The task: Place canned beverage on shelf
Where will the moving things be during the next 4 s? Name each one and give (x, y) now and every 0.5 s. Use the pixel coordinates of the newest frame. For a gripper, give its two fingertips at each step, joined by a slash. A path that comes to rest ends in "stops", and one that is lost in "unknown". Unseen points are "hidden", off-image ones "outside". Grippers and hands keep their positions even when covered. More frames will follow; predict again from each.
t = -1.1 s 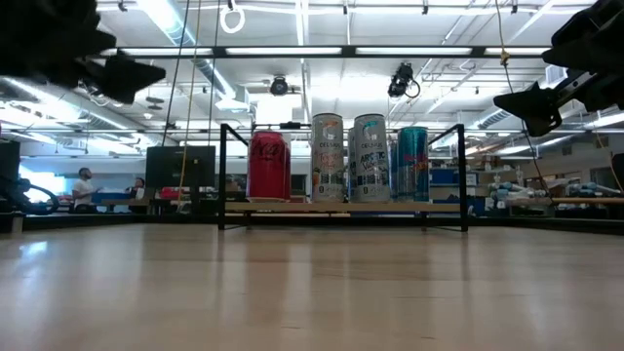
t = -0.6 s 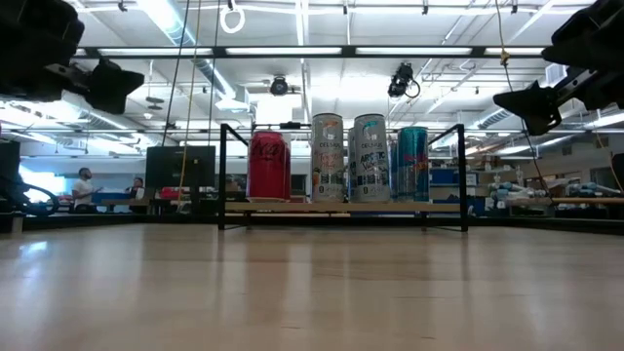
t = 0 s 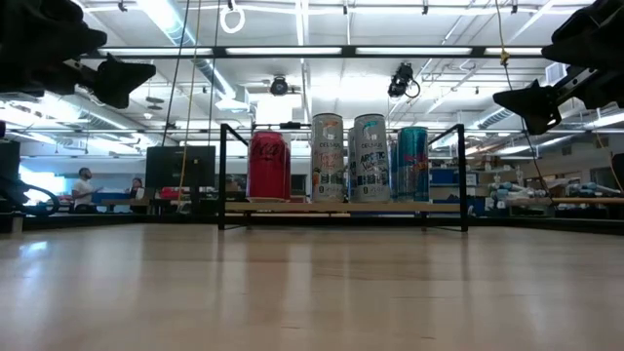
robot's left gripper: (152, 70)/(103, 39) (153, 71)/(104, 40) (168, 84)/(139, 60) (170, 86)/(144, 63) stops
robot's right gripper: (540, 58)/(492, 103) (538, 57)/(492, 102) (482, 91)/(469, 122) (478, 82)/(469, 113) stops

